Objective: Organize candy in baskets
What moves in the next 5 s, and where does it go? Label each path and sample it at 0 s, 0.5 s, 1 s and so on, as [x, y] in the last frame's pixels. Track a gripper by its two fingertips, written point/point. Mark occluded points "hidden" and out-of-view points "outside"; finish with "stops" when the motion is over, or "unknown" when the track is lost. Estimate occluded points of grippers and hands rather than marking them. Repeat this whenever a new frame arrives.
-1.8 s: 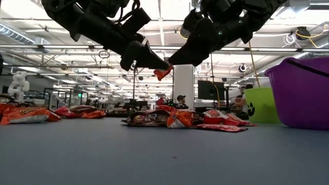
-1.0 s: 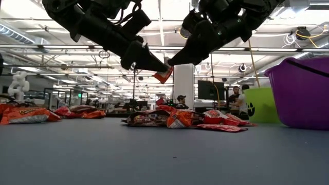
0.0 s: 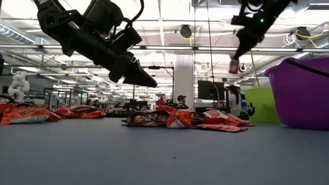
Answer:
orange and white candy packet: [234, 66] [251, 77] hidden hidden hidden hidden hidden hidden hidden hidden hidden
small red candy packet: [167, 112] [167, 112] [167, 112] [167, 112] [167, 112] [167, 112] [167, 112] [167, 112] [167, 112] [179, 89] [212, 68]
robot's left gripper: [155, 83]/[156, 85] [156, 82]/[156, 84] [156, 82]/[157, 83] [157, 80]/[158, 82] [155, 87]/[156, 90] [151, 85]/[152, 87] [149, 88]/[150, 90] stops
robot's right gripper: [236, 59]/[236, 59] [255, 75]/[255, 75] [257, 79]/[260, 77] [216, 55]/[218, 59] [186, 62]/[188, 66] [165, 91]/[168, 94] [161, 112]/[163, 112] [164, 114]/[164, 114] [165, 111]/[165, 111] [176, 82]/[176, 82] [213, 61]/[213, 61]

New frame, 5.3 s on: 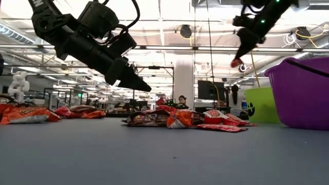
small red candy packet: [236, 63] [249, 76] [261, 89] hidden hidden hidden hidden hidden hidden hidden hidden
orange and white candy packet: hidden hidden hidden hidden hidden hidden hidden hidden [198, 98] [218, 59] [241, 59]
robot's right gripper: [236, 59]/[236, 59] [256, 73]/[256, 73] [259, 86]/[260, 86] [233, 64]/[236, 67] [208, 57]/[208, 61] [193, 86]/[192, 88] [198, 118]/[197, 118] [199, 122]/[198, 122] [199, 99]/[198, 100] [218, 60]/[218, 61] [240, 61]/[241, 61]

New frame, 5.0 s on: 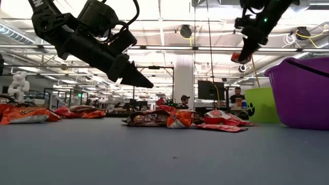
red and silver candy packet: [153, 116] [153, 116] [153, 116] [153, 116] [153, 116] [154, 116] [156, 117] [157, 117] [161, 102] [164, 87] [167, 64]
brown candy packet: [146, 120] [146, 120] [146, 120] [146, 120] [146, 120] [143, 119] [141, 119] [138, 119] stops
robot's left gripper: [151, 84]/[152, 86] [151, 85]/[152, 86] [151, 85]/[152, 86] [150, 86]/[151, 87] [149, 95]/[145, 93] [140, 113]/[141, 116] [153, 102]/[155, 102] [151, 127]/[154, 128] [156, 123]/[158, 124] [162, 99]/[162, 99] [167, 65]/[167, 66]
robot's right gripper: [240, 61]/[241, 61] [256, 80]/[258, 79] [256, 82]/[261, 81] [225, 57]/[228, 61] [205, 38]/[204, 45] [199, 14]/[195, 22] [192, 6]/[188, 13] [186, 12]/[182, 18] [181, 27]/[177, 32] [181, 31]/[177, 37] [182, 45]/[178, 51]

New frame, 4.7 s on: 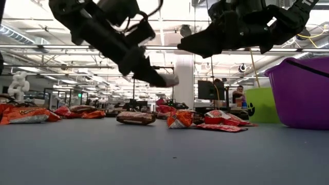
red and silver candy packet: [165, 81] [168, 57] [170, 53] [176, 53] [206, 51] [241, 61] hidden hidden hidden hidden hidden
robot's left gripper: [164, 83]/[164, 84] [169, 59]/[169, 59] [171, 54]/[172, 55] [169, 62]/[170, 61] [160, 77]/[160, 77] [161, 75]/[161, 76] stops
robot's right gripper: [181, 41]/[178, 46] [180, 49]/[176, 54] [176, 48]/[175, 50] [176, 48]/[175, 48] [203, 44]/[203, 44] [245, 54]/[246, 53] [264, 75]/[265, 75] [263, 83]/[266, 82] [227, 52]/[229, 57] [199, 48]/[197, 55] [192, 91]/[185, 91]

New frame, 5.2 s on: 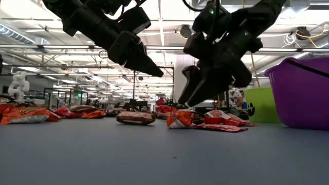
orange candy packet: [180, 119] [180, 120] [178, 119] [193, 92] [213, 59] hidden hidden hidden hidden hidden hidden
robot's left gripper: [162, 74]/[162, 75] [161, 75]/[161, 76] [161, 75]/[161, 76] [161, 76]/[161, 76] [161, 75]/[161, 76] [161, 75]/[161, 76] [161, 75]/[161, 76] [161, 75]/[161, 76] [166, 68]/[166, 68] [164, 71]/[164, 71] [141, 60]/[139, 59]
robot's right gripper: [187, 104]/[179, 103] [187, 123]/[179, 119] [183, 121]/[182, 120] [195, 86]/[194, 86] [220, 60]/[220, 59] [248, 68]/[248, 68] [263, 81]/[263, 81] [259, 82]/[263, 80] [223, 58]/[224, 62] [209, 65]/[206, 70] [191, 96]/[186, 99]

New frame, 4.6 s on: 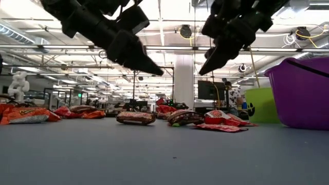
dark brown candy packet: [187, 118] [186, 118] [191, 110] [216, 72] [255, 51] [287, 57] hidden hidden hidden hidden hidden
robot's left gripper: [161, 73]/[161, 73] [138, 63]/[136, 62] [139, 63]/[137, 61] [139, 62]/[138, 60] [140, 59]/[139, 57] stops
robot's right gripper: [204, 70]/[199, 74] [190, 106]/[185, 107] [186, 119]/[184, 119] [206, 72]/[204, 74] [262, 53]/[261, 56] [302, 60]/[303, 62] [296, 53]/[297, 61] [225, 20]/[223, 30] [201, 63]/[197, 66] [186, 104]/[179, 98] [183, 123]/[179, 118]

